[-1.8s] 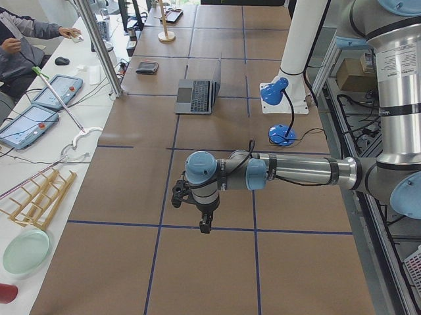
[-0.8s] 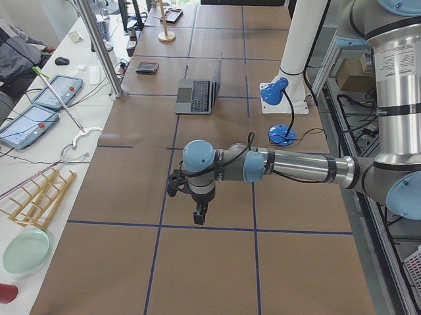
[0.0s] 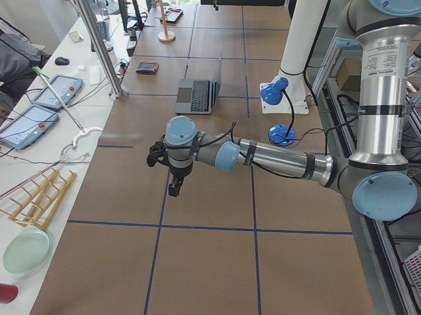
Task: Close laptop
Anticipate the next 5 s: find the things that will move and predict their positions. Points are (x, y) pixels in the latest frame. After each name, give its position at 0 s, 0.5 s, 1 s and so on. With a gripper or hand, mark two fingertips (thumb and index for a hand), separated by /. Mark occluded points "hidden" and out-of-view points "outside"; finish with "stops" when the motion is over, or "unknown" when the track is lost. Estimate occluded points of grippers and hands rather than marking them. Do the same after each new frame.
left gripper: (172, 196)/(174, 195) (187, 180)/(189, 179) (202, 163)/(204, 162) (216, 147)/(218, 145) (229, 129)/(231, 128) (233, 114)/(234, 113) (234, 105)/(235, 104) (233, 99)/(234, 98) (229, 97)/(230, 96) (225, 97)/(226, 95) (222, 95)/(223, 94)
right gripper: (216, 10)/(216, 9) (220, 22)/(220, 20) (223, 33)/(224, 31) (228, 46)/(229, 44) (232, 59)/(233, 58) (233, 65)/(233, 64) (230, 66)/(231, 65) (226, 65)/(227, 63) (222, 64)/(223, 63) (218, 64)/(219, 62) (215, 63)/(216, 62)

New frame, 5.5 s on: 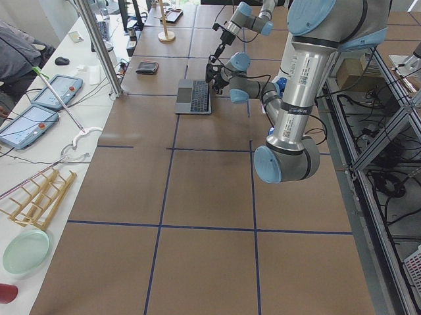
left gripper: (219, 94)/(220, 93) (214, 96)/(215, 94) (209, 97)/(210, 96) (204, 100)/(204, 98) (199, 104)/(199, 102) (195, 107)/(196, 106) (194, 112)/(194, 110) (194, 117)/(195, 115) (192, 133)/(193, 132) (190, 150)/(191, 148) (188, 167)/(189, 165)
right gripper: (212, 63)/(212, 62) (207, 64)/(208, 62) (202, 65)/(203, 63) (199, 66)/(200, 65) (198, 70)/(198, 68) (197, 74)/(197, 72) (197, 75)/(197, 74) (198, 73)/(199, 72) (201, 60)/(202, 58) (204, 46)/(205, 45) (208, 33)/(208, 32)

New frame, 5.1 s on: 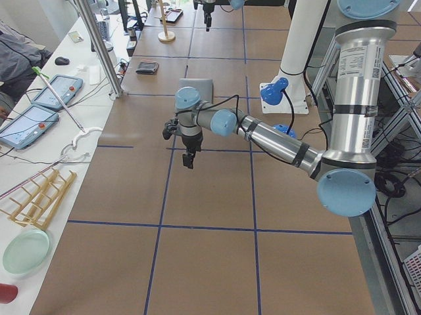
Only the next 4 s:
left gripper: (188, 169)/(189, 167) (198, 200)/(199, 198) (209, 231)/(209, 230) (211, 238)/(211, 237) (210, 238)/(210, 236) (210, 239)/(211, 237) stops
hand on the left: outside outside outside outside outside outside outside (32, 52)/(34, 56) (36, 60)/(37, 67)

